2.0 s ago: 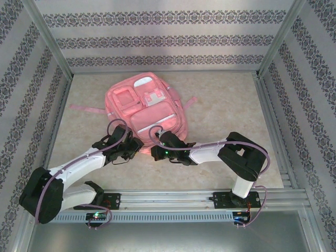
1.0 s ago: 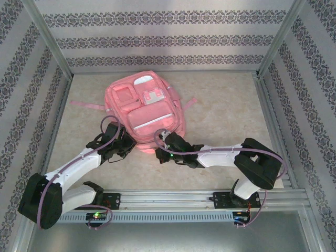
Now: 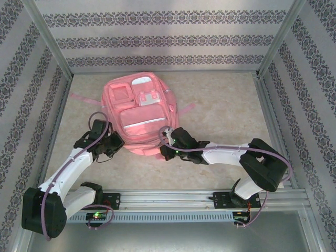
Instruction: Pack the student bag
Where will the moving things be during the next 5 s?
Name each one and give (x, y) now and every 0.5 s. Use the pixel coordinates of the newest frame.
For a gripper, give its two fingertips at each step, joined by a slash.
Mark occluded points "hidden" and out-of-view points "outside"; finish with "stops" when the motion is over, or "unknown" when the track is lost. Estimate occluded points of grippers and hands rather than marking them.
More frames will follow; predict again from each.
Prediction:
robot's left gripper: (122, 144)/(122, 143) (110, 148)/(118, 139) (117, 152)/(123, 143) (122, 145)/(125, 141) (122, 140)/(122, 140) (120, 141)/(120, 141) (116, 144)/(122, 137) (126, 144)/(131, 138) (127, 142)/(127, 142) stops
robot's right gripper: (162, 149)/(162, 149) (145, 148)/(145, 148) (138, 147)/(138, 147) (137, 148)/(138, 148) (138, 149)/(138, 149) (142, 150)/(142, 150) (149, 151)/(150, 151) (149, 151)/(149, 151) (151, 150)/(151, 150) (156, 147)/(156, 147) (157, 146)/(157, 146)

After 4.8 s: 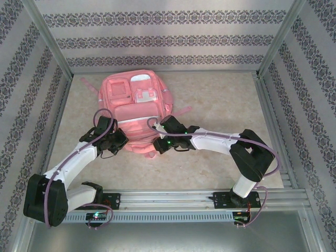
pink backpack: (136, 110) (136, 109) (135, 109) (135, 110) (135, 116) (135, 118) (135, 118) (135, 116) (135, 114) stops
robot's left gripper: (127, 141)/(127, 141) (126, 140)/(126, 140) (126, 139)/(126, 139) (121, 139)/(121, 139) (108, 136)/(115, 130) (119, 147)/(126, 140) (128, 142)/(132, 136) (126, 131)/(126, 131) (125, 128)/(126, 128) (126, 123)/(126, 123) (124, 126)/(124, 126)
robot's right gripper: (156, 146)/(156, 146) (159, 145)/(159, 144) (161, 141)/(162, 141) (154, 143)/(154, 143) (148, 151)/(148, 151) (142, 156)/(142, 156) (141, 154)/(141, 154) (141, 153)/(142, 153) (144, 147)/(145, 147) (146, 146)/(146, 146) (138, 150)/(138, 150)

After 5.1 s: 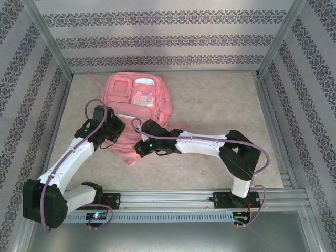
robot's left gripper: (123, 126)/(123, 126) (122, 127)/(122, 127) (118, 132)/(124, 124) (119, 149)/(125, 142) (122, 153)/(127, 147) (123, 153)/(127, 147) (123, 153)/(127, 147) (119, 155)/(124, 148) (125, 148)/(125, 148) stops
robot's right gripper: (137, 150)/(137, 149) (129, 150)/(129, 150) (133, 152)/(133, 152) (147, 152)/(148, 152) (148, 153)/(148, 153) (146, 157)/(148, 156) (146, 158)/(147, 158) (150, 157)/(150, 157) (151, 158)/(151, 157) (146, 158)/(146, 158) (142, 159)/(142, 159)

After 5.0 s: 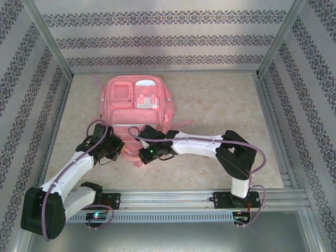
pink backpack: (136, 117) (139, 116) (142, 116) (144, 116) (146, 117) stops
robot's left gripper: (124, 146)/(124, 146) (125, 145)/(128, 141) (135, 132)/(145, 132) (162, 113)/(171, 116) (170, 123)/(172, 124) (171, 122)/(171, 122) (170, 123)/(170, 123) (170, 121)/(170, 121) (142, 119)/(153, 116) (140, 148)/(146, 138) (144, 149)/(149, 140)
robot's right gripper: (142, 159)/(142, 159) (150, 145)/(151, 145) (160, 145)/(160, 145) (174, 150)/(174, 149) (177, 146)/(177, 146) (176, 151)/(177, 150) (171, 157)/(171, 157) (171, 155)/(171, 155) stops

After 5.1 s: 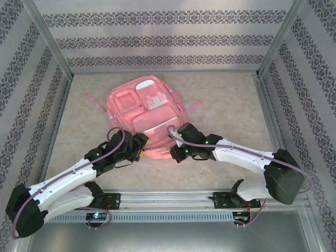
pink backpack: (148, 116) (148, 116) (147, 115) (145, 114) (142, 116) (142, 119) stops
robot's left gripper: (144, 150)/(148, 140) (147, 155)/(152, 146) (146, 145)/(146, 145) (135, 144)/(135, 144) (128, 145)/(128, 145) (119, 145)/(125, 138) (122, 160)/(128, 153) (128, 157)/(134, 150) (131, 153)/(131, 153) (130, 150)/(130, 150) (127, 149)/(127, 149)
robot's right gripper: (172, 154)/(172, 154) (172, 154)/(172, 154) (171, 153)/(172, 153) (171, 150)/(172, 149) (172, 145)/(173, 145) (157, 160)/(158, 159) (146, 162)/(146, 162) (146, 162)/(146, 161) (152, 157)/(152, 157) (158, 154)/(159, 154) (166, 148)/(166, 148)

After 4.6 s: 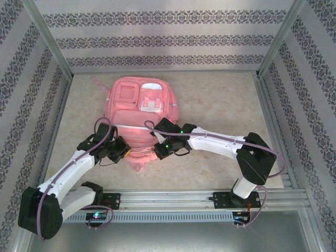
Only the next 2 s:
robot's left gripper: (129, 150)/(129, 150) (126, 149)/(126, 149) (129, 151)/(129, 151) (132, 148)/(146, 143) (98, 128)/(119, 128)
robot's right gripper: (159, 154)/(159, 153) (169, 146)/(169, 146) (181, 128)/(181, 128) (192, 119)/(210, 122) (221, 127)/(240, 129)

